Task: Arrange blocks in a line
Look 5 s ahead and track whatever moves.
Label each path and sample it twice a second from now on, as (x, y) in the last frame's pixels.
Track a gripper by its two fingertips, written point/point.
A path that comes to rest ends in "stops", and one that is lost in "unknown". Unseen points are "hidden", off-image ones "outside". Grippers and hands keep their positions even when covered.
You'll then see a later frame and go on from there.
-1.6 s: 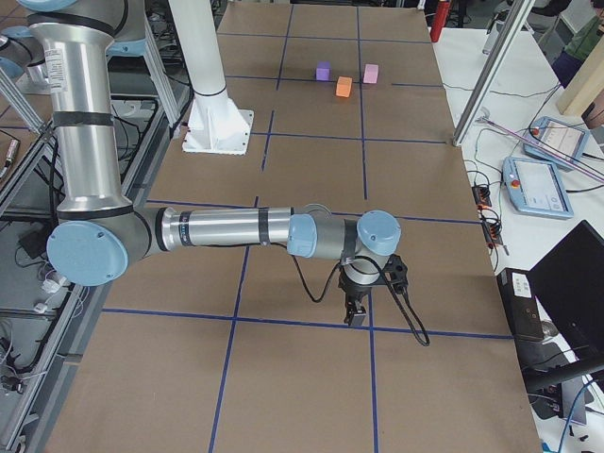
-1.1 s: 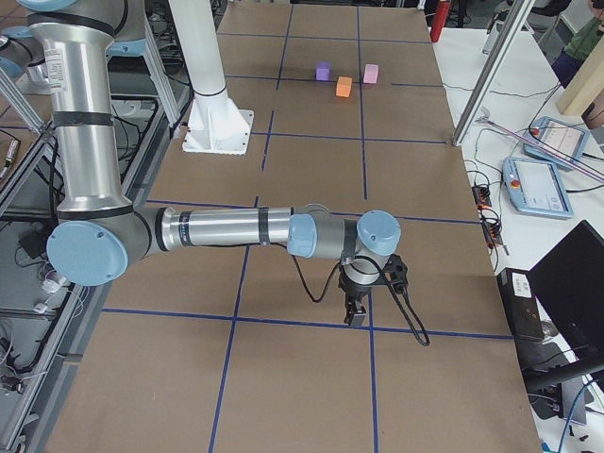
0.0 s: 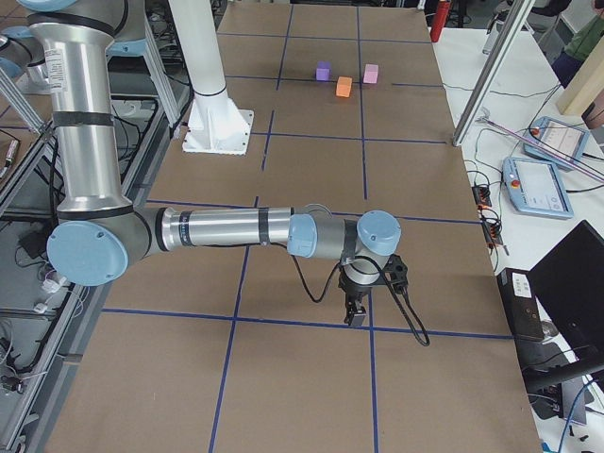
orange block: (343, 87) (343, 87) (343, 87) (343, 87) (343, 87) (343, 87) (343, 87) (343, 87) (347, 81) (351, 76) (350, 69)
left gripper: outside outside (361, 34)/(361, 29) (359, 44)/(359, 39) (355, 62)/(356, 57) (352, 81)/(352, 75) (348, 86)/(349, 81) (344, 90)/(345, 85) (347, 84)/(348, 79) (351, 78)/(351, 73) (350, 71)/(350, 66)

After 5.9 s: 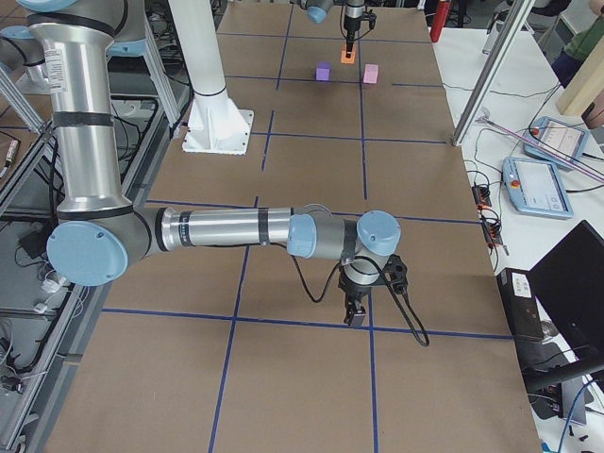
orange block: (347, 56) (348, 62) (349, 67) (349, 71) stops
left gripper: (348, 58)/(348, 53) (349, 63)/(349, 58) (350, 68)/(350, 64) (350, 71)/(350, 67) (349, 73)/(349, 68) (348, 73)/(348, 69) (348, 74)/(348, 69) (347, 75)/(348, 70) (348, 73)/(349, 67) (349, 70)/(350, 65) (351, 62)/(352, 57)

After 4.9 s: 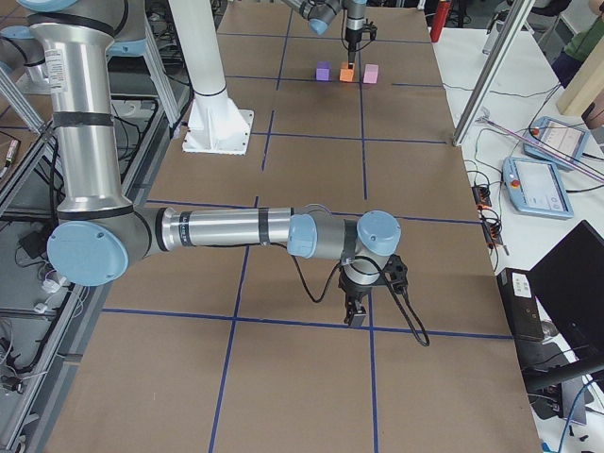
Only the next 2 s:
left gripper: (350, 69)/(351, 63) (353, 44)/(353, 40) outside outside outside

